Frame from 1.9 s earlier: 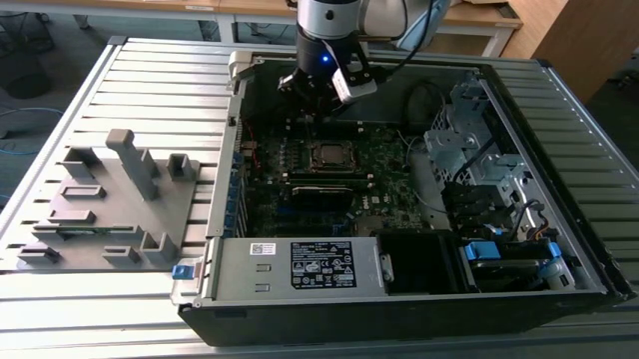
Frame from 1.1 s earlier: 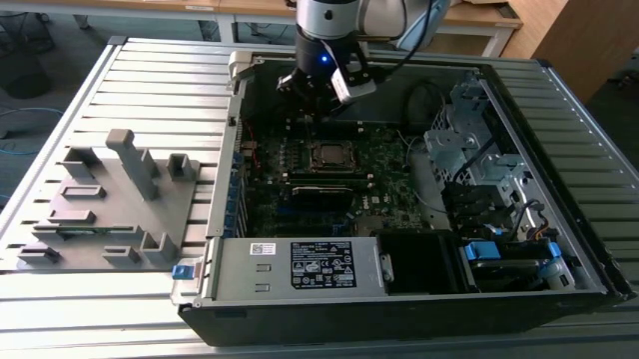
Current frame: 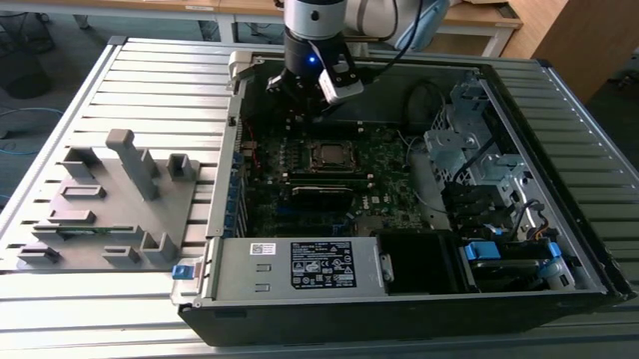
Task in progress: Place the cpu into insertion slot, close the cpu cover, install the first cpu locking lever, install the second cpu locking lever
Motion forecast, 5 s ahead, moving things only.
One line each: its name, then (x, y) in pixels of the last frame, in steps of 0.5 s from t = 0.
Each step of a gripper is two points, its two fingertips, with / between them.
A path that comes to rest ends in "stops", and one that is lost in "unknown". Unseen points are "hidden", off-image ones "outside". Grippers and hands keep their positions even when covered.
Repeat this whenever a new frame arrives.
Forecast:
gripper: (311, 133)/(310, 133) (308, 133)/(307, 133) (306, 129)/(306, 128) (303, 125)/(303, 125) (299, 124)/(299, 124) (298, 122)/(298, 122) (297, 119)/(297, 119) (297, 115)/(297, 115) (298, 115)/(297, 115) (302, 116)/(302, 116) (307, 116)/(307, 116)

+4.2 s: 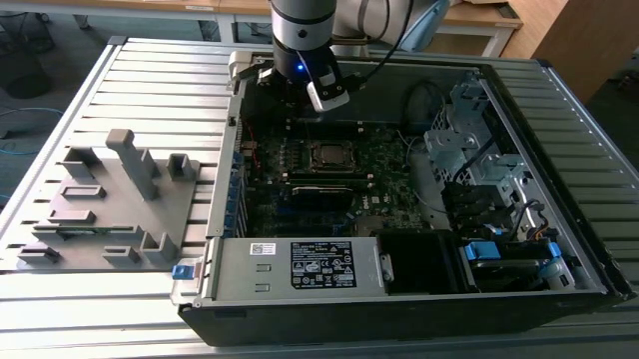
metal CPU locking lever: (308, 130) (312, 130) (316, 131) (320, 132) (325, 132) stops
gripper: (299, 115)/(299, 115) (304, 116)/(304, 116) (309, 116)/(309, 116) (313, 116)/(313, 116) stops

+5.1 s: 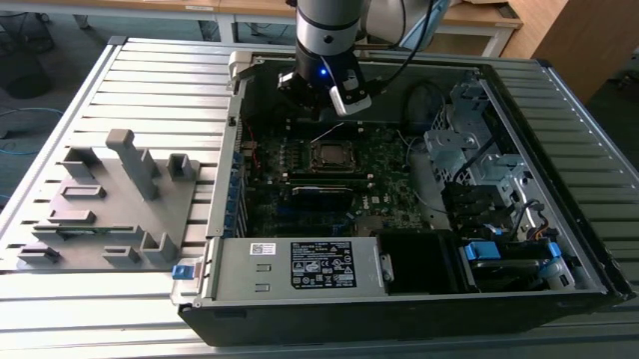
gripper: (317, 118)/(316, 118) (317, 119)/(316, 119) (317, 119)/(317, 119) (317, 120)/(317, 120) (317, 120)/(317, 120) (317, 120)/(317, 120) (317, 122)/(317, 122) (318, 125)/(317, 125) (320, 126)/(320, 126) (324, 126)/(324, 126) (326, 127)/(326, 127)

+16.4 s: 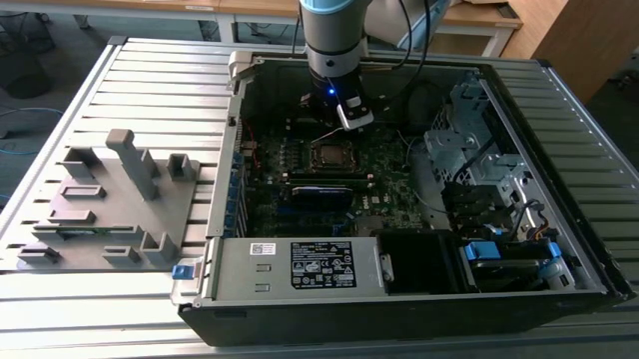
gripper: (338, 133)/(338, 133) (338, 132)/(338, 132) (339, 129)/(339, 129) (339, 126)/(339, 126) (339, 125)/(339, 125) (339, 125)/(339, 125) (340, 124)/(339, 124) (340, 122)/(340, 122) (340, 119)/(340, 119) stops

